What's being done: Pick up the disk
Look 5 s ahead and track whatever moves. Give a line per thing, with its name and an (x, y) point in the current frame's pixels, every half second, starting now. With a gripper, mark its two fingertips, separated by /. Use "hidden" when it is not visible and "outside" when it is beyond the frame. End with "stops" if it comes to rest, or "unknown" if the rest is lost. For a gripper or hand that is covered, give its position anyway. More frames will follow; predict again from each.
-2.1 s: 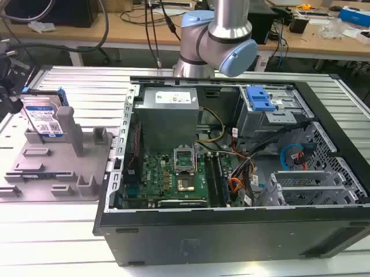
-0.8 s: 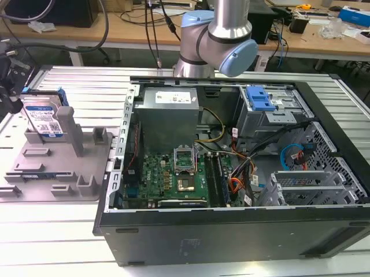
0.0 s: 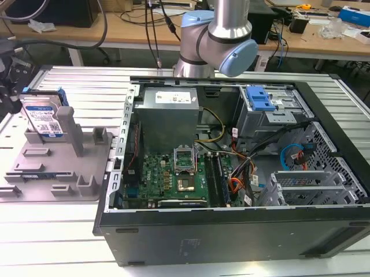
black two-finger gripper: (17, 111)/(1, 114) (16, 112)/(1, 115) (16, 112)/(0, 116) (16, 113)/(0, 117) (22, 110)/(1, 119) (27, 108)/(2, 120) (29, 107)/(3, 120) (28, 107)/(5, 121) (27, 106)/(6, 121) (26, 106)/(7, 122) (25, 106)/(9, 123)

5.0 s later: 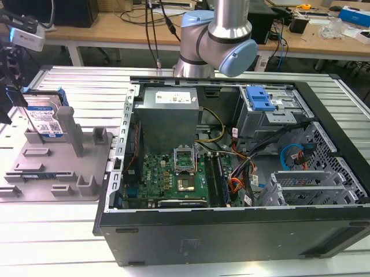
black two-finger gripper: (25, 106)/(9, 123) (25, 106)/(9, 123) (25, 104)/(9, 121) (24, 102)/(10, 118) (23, 97)/(9, 113) (22, 93)/(9, 107) (22, 88)/(10, 102) (22, 85)/(11, 98) stops

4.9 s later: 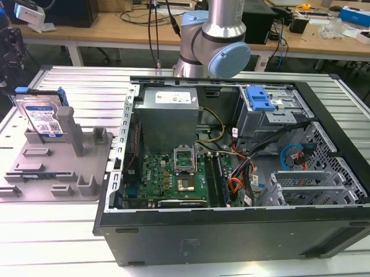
black two-finger gripper: (21, 83)/(10, 97) (22, 84)/(12, 97) (24, 85)/(15, 98) (26, 87)/(17, 100) (29, 90)/(20, 102) (30, 91)/(21, 104) (30, 92)/(22, 105) (31, 93)/(23, 106) (31, 94)/(23, 107) stops

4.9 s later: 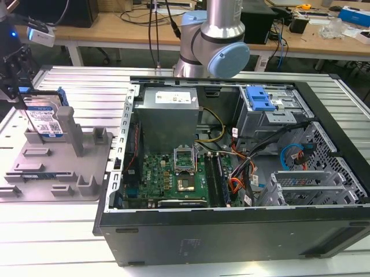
hard disk in blue caddy: (44, 115) (44, 115) (44, 115) (44, 115) (44, 115) (44, 115) (44, 115) (44, 115) (43, 114) (41, 111) (36, 103)
black two-finger gripper: (32, 96)/(24, 109) (31, 97)/(25, 109) (31, 98)/(26, 109) (31, 99)/(26, 109) (30, 100)/(26, 109) (30, 100)/(27, 109) (30, 100)/(27, 108) (30, 100)/(27, 108) (30, 100)/(27, 108) (27, 97)/(25, 104) (22, 88)/(20, 95)

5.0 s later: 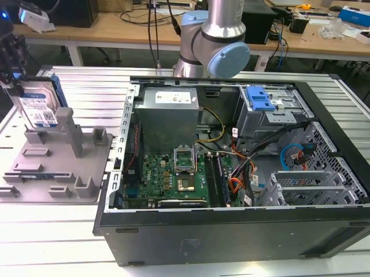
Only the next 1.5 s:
hard disk in blue caddy: (36, 103) (31, 93) (26, 82) (20, 70)
black two-finger gripper: (22, 88)/(20, 95) (14, 75)/(11, 82) outside outside

